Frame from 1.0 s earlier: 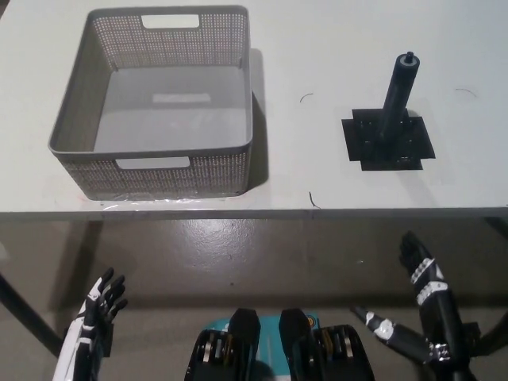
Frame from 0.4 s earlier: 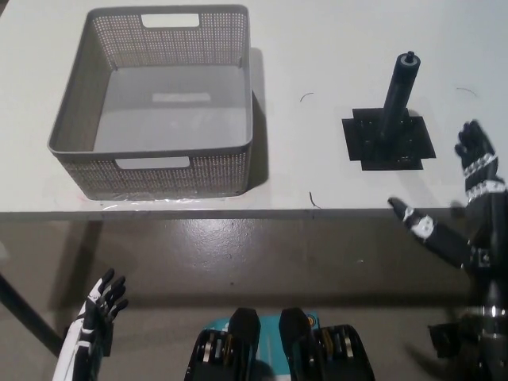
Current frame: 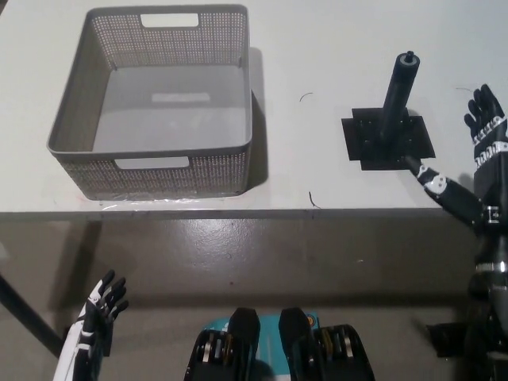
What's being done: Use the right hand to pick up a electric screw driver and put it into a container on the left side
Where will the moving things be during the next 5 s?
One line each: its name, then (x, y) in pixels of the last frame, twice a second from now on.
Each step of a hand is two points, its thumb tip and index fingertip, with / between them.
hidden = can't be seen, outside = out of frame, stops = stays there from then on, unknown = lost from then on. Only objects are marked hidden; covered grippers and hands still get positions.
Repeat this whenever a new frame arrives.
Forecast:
black electric screwdriver: (398, 99) (398, 99) (398, 99) (398, 99) (398, 99) (398, 99) (400, 104) (411, 121) (396, 88) (341, 37) (262, 16)
left robot hand: (110, 290)/(113, 271) (111, 290)/(114, 271) (114, 291)/(117, 272) (114, 291)/(117, 273) (116, 292)/(118, 274) (115, 292)/(118, 274) (118, 293)/(121, 275) (118, 293)/(121, 275) (118, 294)/(122, 276) (119, 297)/(123, 278) (123, 299)/(127, 281)
right robot hand: (406, 158)/(485, 85) (384, 117)/(454, 60) (374, 98)/(429, 51) (374, 93)/(428, 48) (366, 84)/(416, 45) (362, 82)/(411, 56) (369, 89)/(407, 71) (388, 101)/(393, 75) (374, 67)/(377, 41) (318, 16)/(319, 2) (236, 0)/(237, 0)

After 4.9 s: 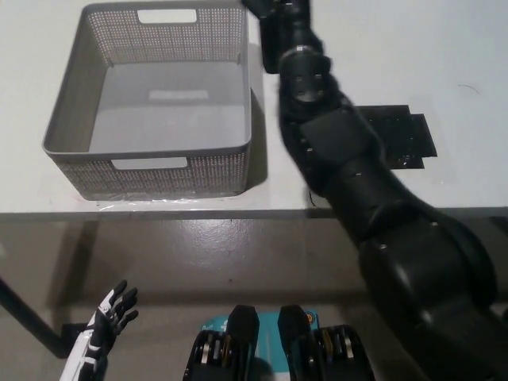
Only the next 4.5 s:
black electric screwdriver: (271, 13) (203, 39) (213, 79) (218, 99) (215, 109) (214, 110) (220, 110) stops
left robot hand: (121, 299)/(125, 281) (130, 299)/(135, 282) (132, 294)/(138, 276) (135, 289)/(141, 272) (139, 287)/(145, 270) (142, 289)/(149, 273) (143, 292)/(150, 276) (135, 294)/(141, 277) (113, 286)/(119, 269) (104, 277)/(110, 259)
right robot hand: (245, 0)/(248, 0) (173, 4)/(170, 0) (188, 53)/(179, 38) (181, 64)/(195, 38) (168, 68)/(203, 29) (184, 36)/(235, 11) (272, 49)/(332, 14) (371, 179)/(427, 104) (383, 284)/(433, 216) (374, 304)/(419, 244)

